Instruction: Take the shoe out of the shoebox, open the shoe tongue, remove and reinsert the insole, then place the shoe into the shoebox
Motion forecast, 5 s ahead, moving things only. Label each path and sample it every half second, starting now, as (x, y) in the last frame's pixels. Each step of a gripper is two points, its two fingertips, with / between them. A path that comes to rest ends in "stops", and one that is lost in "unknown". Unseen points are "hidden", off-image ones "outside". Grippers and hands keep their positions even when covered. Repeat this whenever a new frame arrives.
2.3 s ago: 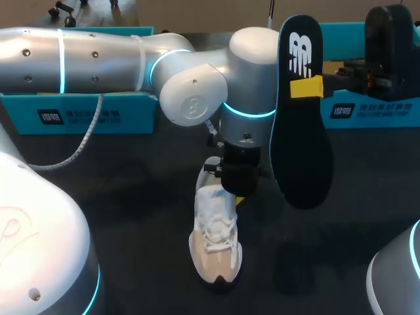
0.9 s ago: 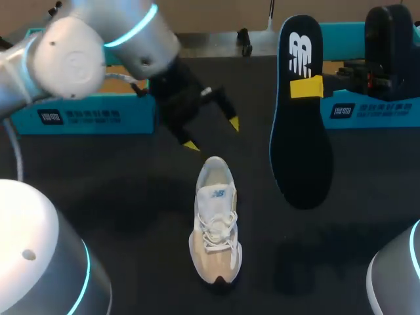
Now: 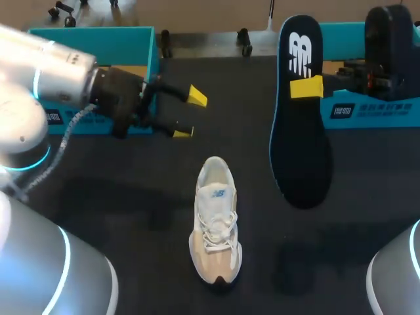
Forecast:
black and blue insole: (301, 117) (301, 113) (299, 94) (292, 89) (280, 81) (270, 82) (258, 85) (255, 84) (249, 84) stops
robot's left gripper: (204, 103)/(193, 130) (190, 83)/(197, 114) (189, 79)/(195, 110) (187, 79)/(193, 110) (187, 79)/(193, 111) (187, 79)/(193, 110) (189, 80)/(194, 111) (200, 81)/(202, 109) (216, 77)/(217, 107) (231, 72)/(231, 103) (240, 76)/(240, 90)
robot's right gripper: (290, 91)/(290, 91) (293, 88)/(292, 88) (288, 66)/(287, 67) (283, 63)/(282, 63) (265, 52)/(265, 53) (260, 52)/(260, 52) (245, 56)/(245, 57) (242, 54)/(242, 55) (234, 56)/(234, 57) stops

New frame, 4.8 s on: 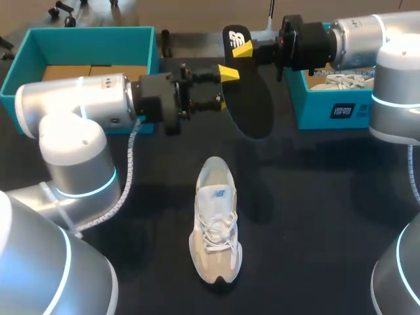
black and blue insole: (247, 84) (247, 83) (248, 81) (242, 81) (224, 88) (206, 95) (201, 89) (196, 83) (192, 79) (192, 85) (192, 100)
robot's left gripper: (239, 76)/(238, 95) (242, 75)/(242, 86) (245, 76)/(245, 82) (247, 78)/(247, 81) (227, 82)/(227, 85) (203, 90)/(203, 93) (195, 84)/(195, 87) (192, 80)/(192, 83) (192, 83)/(192, 84) (190, 82)/(189, 83) (191, 86)/(191, 85)
robot's right gripper: (233, 55)/(233, 56) (233, 55)/(233, 56) (233, 55)/(233, 56) (234, 54)/(234, 57) (242, 49)/(239, 74) (248, 50)/(245, 82) stops

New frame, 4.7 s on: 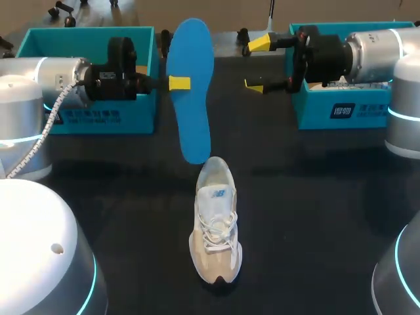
black and blue insole: (192, 88) (193, 108) (198, 120) (201, 124) (202, 123) stops
robot's left gripper: (190, 82)/(190, 82) (191, 96)/(191, 94) (196, 107)/(196, 105) (198, 106)/(198, 104) stops
robot's right gripper: (249, 49)/(245, 81) (249, 49)/(245, 81) (249, 49)/(245, 81) (251, 49)/(259, 82) (235, 35)/(260, 67) (207, 29)/(245, 53) (184, 39)/(229, 50) (169, 52)/(218, 54) (151, 48)/(200, 51) (166, 37)/(213, 51) (192, 41)/(233, 62)

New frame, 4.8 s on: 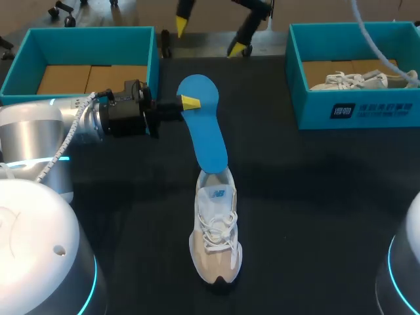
black and blue insole: (204, 122) (204, 122) (204, 122) (203, 121) (199, 115) (192, 94) (187, 79) (183, 70) (178, 75) (176, 90) (180, 92)
robot's left gripper: (200, 106)/(199, 104) (200, 106)/(199, 104) (200, 105)/(199, 104) (200, 106)/(199, 104) (196, 101)/(196, 99) (189, 85)/(189, 84) (186, 78)/(187, 79) (186, 78)/(186, 79) (180, 83)/(181, 86) (177, 90)/(177, 93) (179, 86)/(179, 89)
robot's right gripper: (182, 37)/(226, 55) (199, 48)/(235, 74) (216, 62)/(241, 91) (228, 68)/(238, 100) (234, 68)/(236, 101) stops

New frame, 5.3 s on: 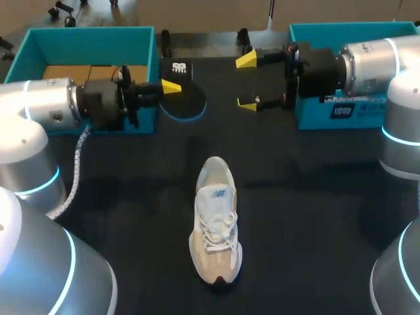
black and blue insole: (183, 94) (187, 92) (195, 91) (201, 89) (202, 88) (202, 87) (202, 87) (202, 87) (204, 88) (211, 93) (215, 94)
robot's left gripper: (181, 90)/(181, 92) (185, 89)/(185, 91) (192, 90)/(192, 91) (198, 87)/(198, 89) (199, 85)/(199, 87) (199, 85)/(199, 87) (199, 85)/(199, 87) (199, 85)/(199, 87) (199, 83)/(199, 89) (175, 74)/(171, 103) (170, 74)/(162, 105)
robot's right gripper: (236, 67)/(238, 100) (231, 69)/(235, 102) (214, 75)/(220, 107) (205, 86)/(210, 108) (202, 92)/(205, 105) (199, 95)/(201, 104) (198, 95)/(199, 101) (200, 95)/(201, 100) (202, 96)/(202, 97) (212, 103)/(212, 104) (213, 103)/(213, 104)

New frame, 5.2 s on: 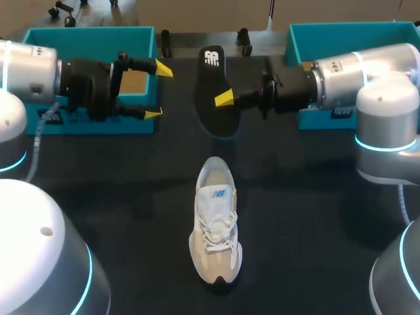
black and blue insole: (216, 94) (221, 103) (224, 109) (228, 113) (228, 116) (222, 117) (219, 119) (217, 120) (213, 121) (210, 122) (207, 122)
robot's left gripper: (171, 75)/(161, 109) (161, 80)/(148, 119) (159, 85)/(147, 120) (161, 112)/(153, 141) (160, 123)/(156, 155) (164, 150)/(154, 181) (170, 155)/(158, 184) (178, 165)/(169, 194) (181, 167)/(172, 195) (184, 170)/(175, 198) (184, 174)/(176, 201)
robot's right gripper: (217, 105)/(217, 106) (226, 120)/(226, 121) (223, 123)/(224, 124) (227, 132)/(227, 132) (227, 136)/(227, 136) (221, 141)/(221, 140) (217, 141)/(218, 141) (217, 144)/(217, 143) (212, 142)/(212, 142) (209, 146)/(210, 146) (206, 147)/(206, 146)

